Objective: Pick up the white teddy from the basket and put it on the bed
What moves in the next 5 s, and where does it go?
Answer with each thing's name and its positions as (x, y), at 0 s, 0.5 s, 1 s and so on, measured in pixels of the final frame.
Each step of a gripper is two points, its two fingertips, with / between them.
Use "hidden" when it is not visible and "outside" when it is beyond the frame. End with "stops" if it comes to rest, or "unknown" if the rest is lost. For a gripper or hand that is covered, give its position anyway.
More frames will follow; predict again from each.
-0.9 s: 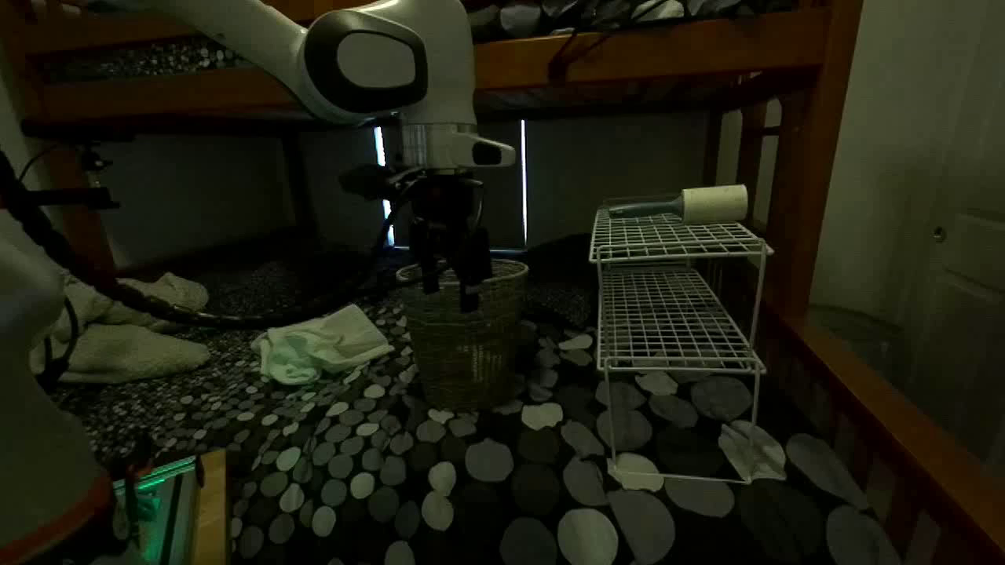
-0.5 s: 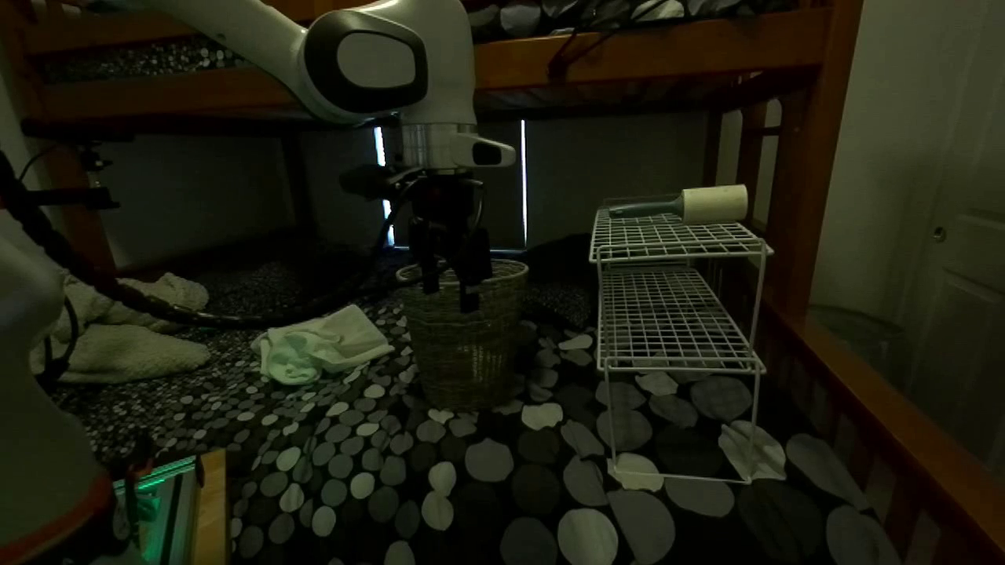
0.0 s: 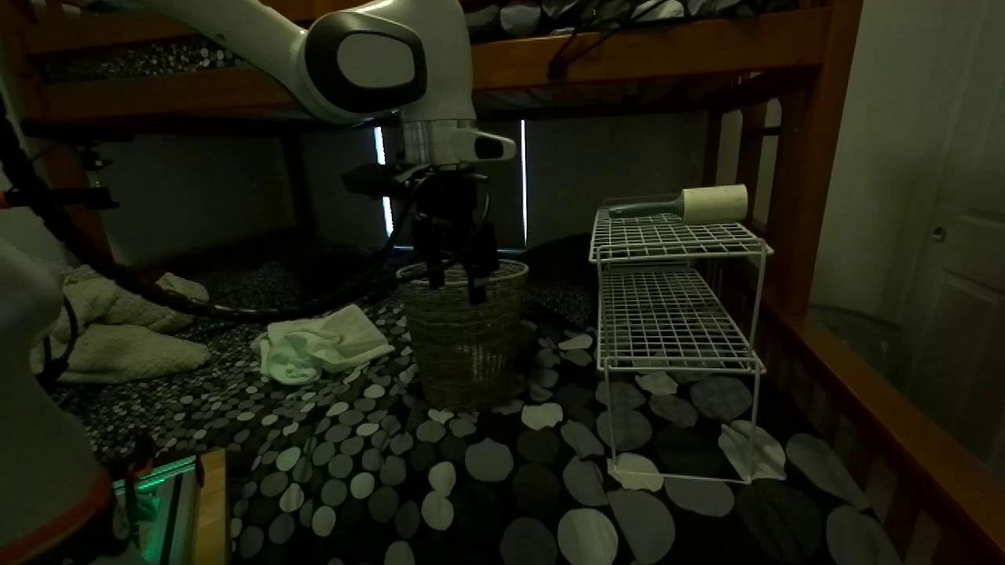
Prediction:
gripper: (478, 303)/(439, 289) (510, 251)/(465, 252) (508, 244)/(463, 243) (489, 230)/(446, 235) (482, 270)/(442, 268) (479, 287)/(440, 284) (481, 317)/(444, 318) (475, 334)/(439, 338) (487, 351)/(453, 352) (484, 362)/(458, 361) (476, 364)/(468, 363)

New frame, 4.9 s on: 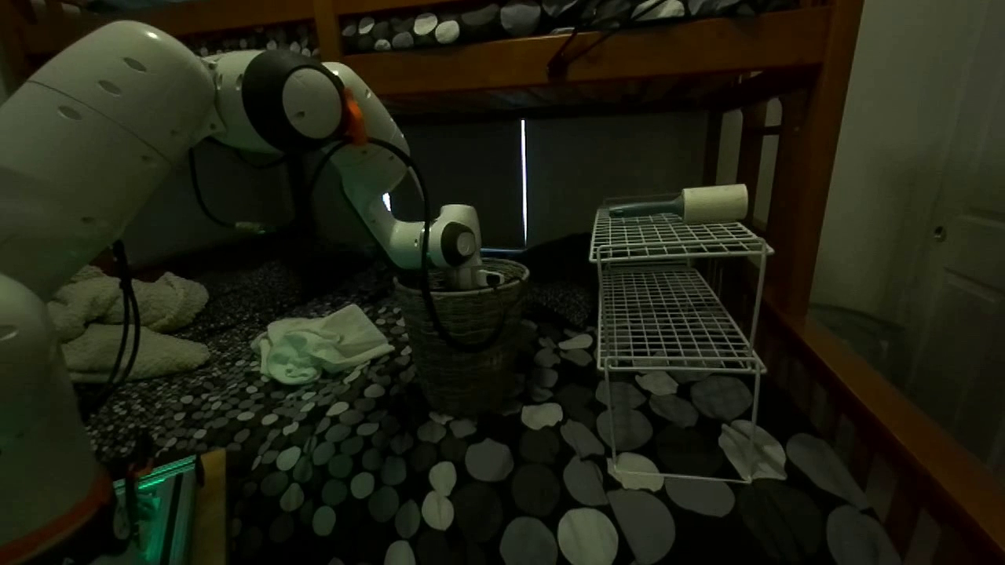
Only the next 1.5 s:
gripper: (478, 365)/(465, 363) (480, 349)/(478, 349) (488, 292)/(486, 292) (482, 230)/(481, 230)

